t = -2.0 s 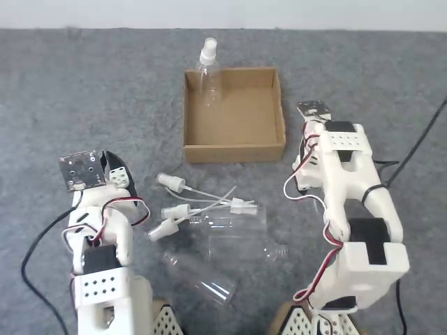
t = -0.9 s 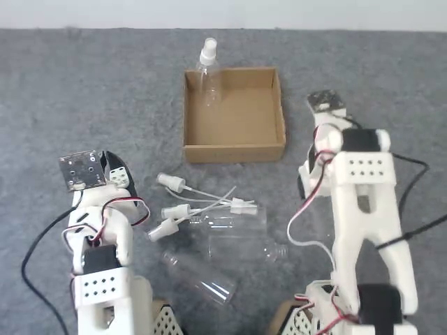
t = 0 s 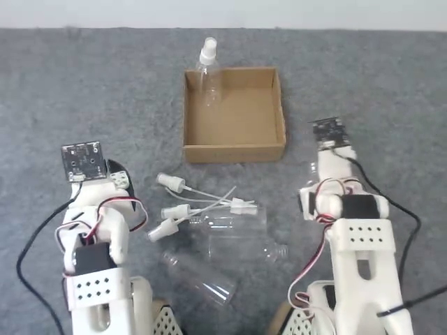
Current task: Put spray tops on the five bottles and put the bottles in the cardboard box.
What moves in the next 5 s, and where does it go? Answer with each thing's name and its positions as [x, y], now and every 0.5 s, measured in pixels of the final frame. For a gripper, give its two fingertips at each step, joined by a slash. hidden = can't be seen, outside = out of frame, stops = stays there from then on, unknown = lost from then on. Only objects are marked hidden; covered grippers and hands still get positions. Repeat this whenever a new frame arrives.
clear plastic bottle: [324, 201] [333, 197] stops
white spray top with tube: [189, 188] [189, 188] [189, 188] [189, 188] [189, 188] [182, 185] [171, 186] [160, 188] [150, 189] [149, 189] [146, 191]
white spray top with tube: [179, 221] [179, 221] [179, 221] [179, 221] [179, 221] [179, 221] [173, 219] [168, 216] [158, 219] [154, 236] [152, 241]
left gripper: [103, 161]/[109, 159] [113, 167]/[134, 165] [126, 169]/[156, 170] [141, 172]/[171, 175] [149, 177]/[176, 180] [154, 175]/[170, 177] [150, 173]/[165, 175] [147, 170]/[159, 172] [140, 169]/[151, 171] [139, 171]/[151, 172] [138, 174]/[150, 174]
right gripper: [308, 195]/[339, 191] [318, 191]/[348, 190] stops

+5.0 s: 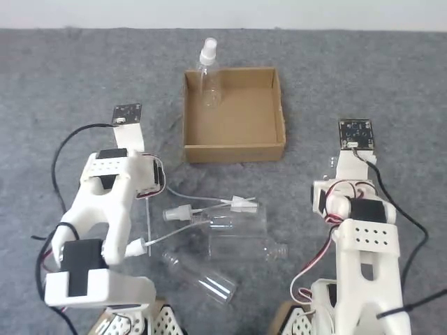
clear plastic bottle: [336, 195] [336, 196] [332, 193] [322, 190] [311, 187] [300, 184] [275, 185] [245, 195] [230, 204] [223, 209] [222, 210]
white spray top with tube: [146, 191] [143, 189] [138, 174] [136, 152] [135, 130] [133, 107] [150, 109] [159, 112] [158, 124] [172, 134] [181, 139]
white spray top with tube: [152, 241] [150, 239] [135, 230] [136, 225] [136, 221] [137, 217] [137, 217] hidden hidden hidden hidden
white spray top with tube: [195, 211] [195, 211] [195, 211] [195, 211] [195, 211] [195, 211] [188, 210] [180, 209] [178, 206] stops
clear plastic bottle: [230, 220] [230, 220] [230, 220] [230, 220] [230, 220] [230, 220] [221, 220] [201, 220] [189, 220] stops
left gripper: [138, 174]/[150, 174] [135, 169]/[147, 169] [127, 151]/[142, 150] [123, 133]/[142, 131] [118, 115]/[141, 112] [114, 97]/[140, 93] [131, 98]/[158, 95] [141, 100]/[167, 98] [139, 111]/[165, 108] [154, 120]/[180, 120] [165, 124]/[190, 125]
right gripper: [321, 191]/[351, 191] [321, 191]/[351, 191] [317, 190]/[349, 188] [304, 186]/[337, 183] [291, 183]/[325, 177] [279, 179]/[313, 172] [255, 183]/[287, 171] [226, 198]/[255, 177] [213, 207]/[239, 183] [205, 215]/[229, 189] [204, 217]/[227, 190]

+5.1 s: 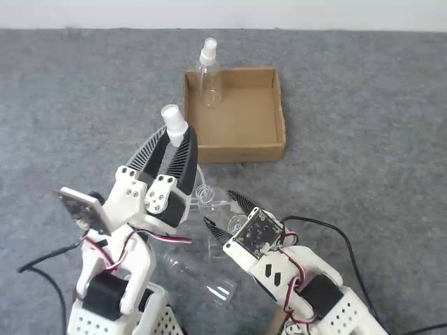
clear plastic bottle: [222, 210] [227, 207] [228, 206] [228, 204] [228, 204] [228, 204] [228, 203] [228, 203] [229, 202] [235, 198] [235, 198]
white spray top with tube: [182, 140] [189, 148] [194, 155] [195, 156] [198, 158] [205, 165] [212, 178] [212, 182] [213, 181] [220, 178] [220, 178]
left gripper: [167, 125]/[191, 126] [173, 133]/[196, 134] [178, 138]/[199, 140] [179, 140]/[200, 142] [182, 142]/[204, 144] [190, 148]/[213, 151] [197, 153]/[221, 158] [187, 152]/[211, 156] [186, 156]/[210, 160] [197, 165]/[221, 172] [176, 151]/[201, 156]
right gripper: [204, 217]/[227, 190] [208, 212]/[233, 187] [210, 211]/[234, 186] [210, 210]/[234, 185] [209, 209]/[234, 184] [209, 209]/[234, 183] [209, 209]/[235, 183] [209, 209]/[234, 184] [210, 207]/[236, 183] [216, 202]/[243, 179] [216, 202]/[243, 179]

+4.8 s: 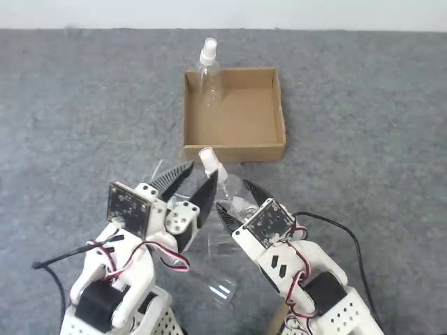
white spray top with tube: [220, 178] [220, 178] [214, 184] [221, 179] [223, 177] [223, 177] [222, 179] [212, 186] [214, 182] [215, 184] [221, 178]
left gripper: [194, 161]/[218, 170] [149, 135]/[175, 135] [174, 140]/[198, 143] [200, 156]/[222, 165] [210, 169]/[231, 181] [185, 162]/[208, 168] [154, 142]/[179, 141] [156, 136]/[181, 135] [176, 142]/[200, 146] [178, 148]/[202, 153] [198, 160]/[220, 169]

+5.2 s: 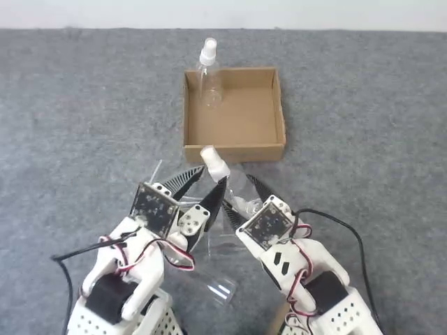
clear plastic bottle: [240, 193] [240, 193] [225, 196] [210, 200] [214, 197] [216, 196] [217, 197] stops
white spray top with tube: [223, 175] [224, 174] [208, 180] [191, 186] [205, 187] [214, 190] [218, 196] [222, 201] [224, 203] stops
left gripper: [205, 165]/[227, 176] [178, 163]/[203, 168] [156, 148]/[180, 149] [134, 134]/[157, 131] [167, 142]/[190, 144] [182, 147]/[205, 152] [187, 150]/[209, 156] [192, 154]/[214, 161] [196, 154]/[217, 163] stops
right gripper: [221, 198]/[247, 174] [222, 197]/[248, 173] [205, 203]/[230, 175] [189, 209]/[213, 177] [194, 204]/[220, 175] [196, 204]/[222, 175] [197, 207]/[221, 176] [198, 210]/[221, 178] stops

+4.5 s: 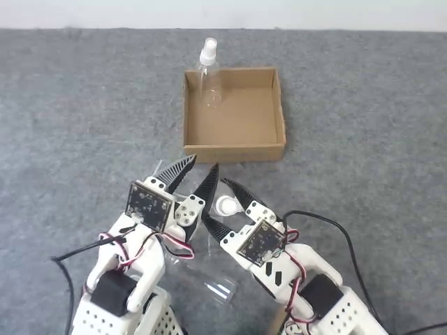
clear plastic bottle: [219, 198] [219, 198] [220, 198] [221, 195] [225, 192] [237, 182] [239, 160] [222, 140] [208, 118] [205, 105] [205, 106]
white spray top with tube: [225, 204] [225, 205] [226, 204] [227, 201] [231, 197] [243, 188] [244, 164] [221, 128] [201, 101] [200, 88] [200, 84]
left gripper: [196, 154]/[218, 163] [197, 155]/[219, 164] [180, 151]/[202, 158] [134, 139]/[158, 140] [103, 148]/[126, 143] [92, 161]/[112, 153] stops
right gripper: [198, 211]/[221, 179] [199, 212]/[221, 180] [200, 211]/[223, 180] [204, 206]/[228, 179] [210, 202]/[235, 178] [221, 192]/[249, 168] [222, 169]/[251, 143] [206, 144]/[235, 120] [194, 127]/[220, 108] [194, 114]/[218, 97] [194, 114]/[217, 99]

